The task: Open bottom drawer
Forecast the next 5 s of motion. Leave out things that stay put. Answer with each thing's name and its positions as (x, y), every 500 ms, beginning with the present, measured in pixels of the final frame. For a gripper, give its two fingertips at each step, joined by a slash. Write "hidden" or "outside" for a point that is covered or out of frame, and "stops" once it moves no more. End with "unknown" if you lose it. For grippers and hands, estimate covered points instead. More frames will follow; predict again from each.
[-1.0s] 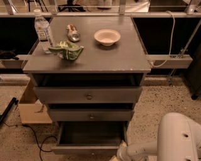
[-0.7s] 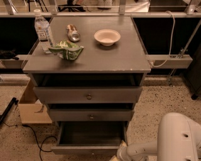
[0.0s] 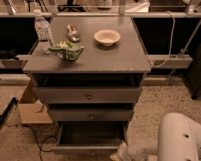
robot gripper: (111, 156)/(122, 142) (115, 152)/(120, 146) (116, 151)/(119, 147) (116, 151)/(119, 147) (117, 151)/(119, 147) (117, 151)/(119, 148) (116, 152)/(119, 147) (115, 152)/(120, 147) (114, 153)/(120, 146) (111, 160)/(122, 141) (113, 160)/(125, 139)

